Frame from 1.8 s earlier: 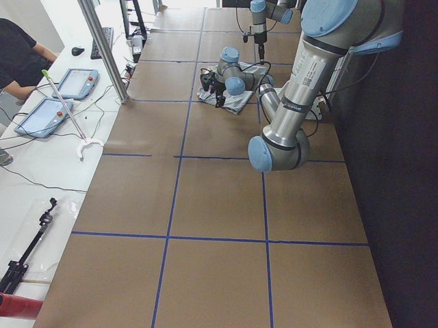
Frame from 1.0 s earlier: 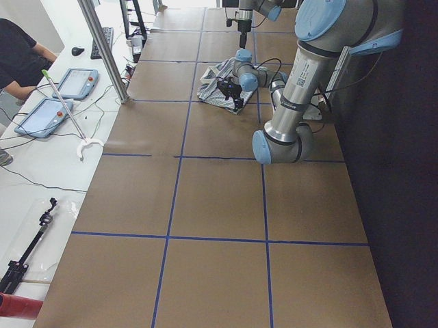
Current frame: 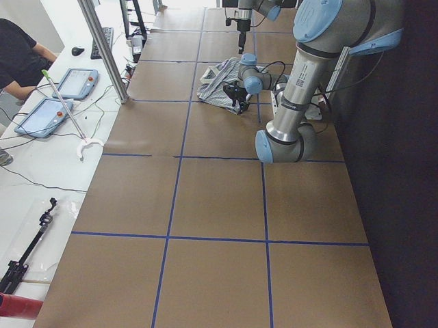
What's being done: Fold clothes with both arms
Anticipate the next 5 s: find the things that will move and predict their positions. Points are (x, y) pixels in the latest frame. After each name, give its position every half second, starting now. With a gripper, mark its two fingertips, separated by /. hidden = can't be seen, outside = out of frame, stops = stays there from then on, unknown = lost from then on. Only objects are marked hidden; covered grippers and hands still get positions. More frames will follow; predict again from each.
striped shirt: (228, 85) (228, 85) (224, 89) (219, 93) (215, 98) (211, 100) (208, 101) (205, 102) stops
robot's left gripper: (241, 114)/(234, 105) (236, 110)/(236, 110) (231, 109)/(231, 109) (213, 112)/(213, 112) (189, 117)/(189, 117) (166, 110)/(166, 109) (160, 111)/(159, 107) (160, 118)/(161, 105) (174, 113)/(175, 100) (188, 109)/(189, 94) (198, 103)/(199, 89)
robot's right gripper: (241, 55)/(242, 52) (241, 55)/(242, 52) (240, 55)/(242, 52) (240, 55)/(241, 52) (239, 55)/(241, 52) (237, 54)/(239, 51) (235, 52)/(237, 50) (228, 54)/(231, 51) (225, 63)/(227, 57) (227, 78)/(229, 70) (229, 90)/(230, 80)

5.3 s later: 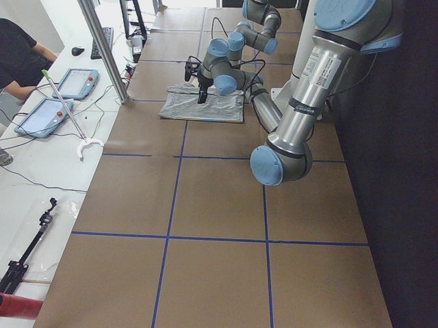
robot's right gripper: (232, 93)/(232, 82) (236, 94)/(236, 83) (238, 96)/(238, 84) (239, 96)/(239, 84) (239, 95)/(239, 83) (239, 92)/(239, 80) (238, 92)/(238, 80) (240, 95)/(239, 83) (241, 96)/(240, 84) (241, 95)/(240, 83) (238, 91)/(236, 79)

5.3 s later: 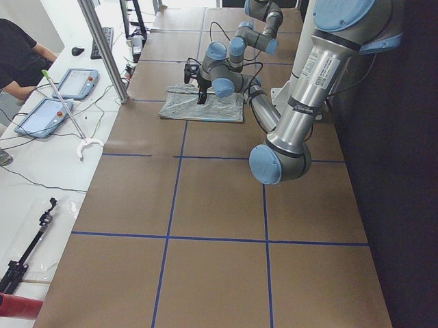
robot's right gripper: (238, 87)/(236, 75) (238, 85)/(236, 73) (236, 88)/(234, 76) (231, 93)/(228, 81) (229, 92)/(227, 80) (225, 82)/(223, 71) (224, 76)/(221, 64) (221, 89)/(218, 77) (222, 94)/(220, 82) stops

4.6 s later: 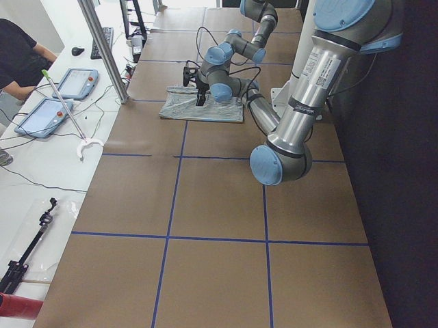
robot's right gripper: (223, 93)/(221, 82) (224, 93)/(221, 81) (223, 91)/(221, 79) (221, 88)/(219, 76) (214, 74)/(212, 63) (208, 72)/(205, 60) (194, 85)/(192, 73) (193, 89)/(191, 77) (197, 91)/(195, 79) (198, 90)/(196, 79) (195, 84)/(193, 73)

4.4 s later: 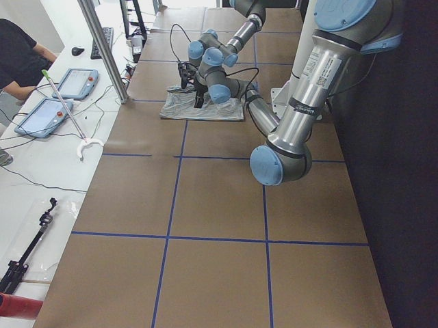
robot's left gripper: (196, 108)/(196, 92) (196, 106)/(196, 91) (196, 104)/(196, 89) (196, 105)/(196, 90) (193, 105)/(194, 89) (193, 104)/(194, 88) (193, 103)/(194, 88) (196, 106)/(196, 90) (217, 112)/(213, 98) (242, 119)/(235, 108) (244, 122)/(237, 112)
robot's right gripper: (198, 91)/(196, 79) (195, 86)/(193, 74) (189, 68)/(186, 56) (184, 68)/(181, 58) (178, 83)/(176, 72) (178, 88)/(176, 77) (175, 82)/(173, 71) (178, 76)/(175, 66) (198, 68)/(198, 59) (211, 65)/(212, 57) (212, 65)/(214, 57)

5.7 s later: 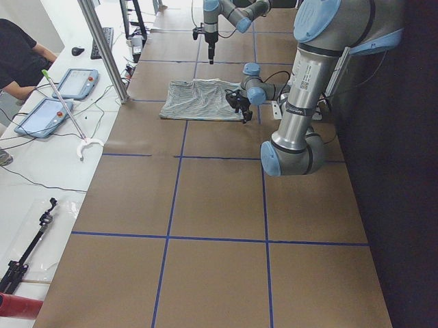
robot's left gripper: (244, 123)/(237, 113) (244, 121)/(238, 113) (242, 118)/(242, 118) (242, 116)/(242, 115) (243, 111)/(242, 111) stops
robot's right gripper: (212, 65)/(213, 57) (213, 64)/(214, 57) (213, 64)/(214, 57) (214, 65)/(216, 57) (226, 76)/(231, 69) (231, 84)/(241, 78) (232, 90)/(242, 84) (234, 92)/(244, 85) stops

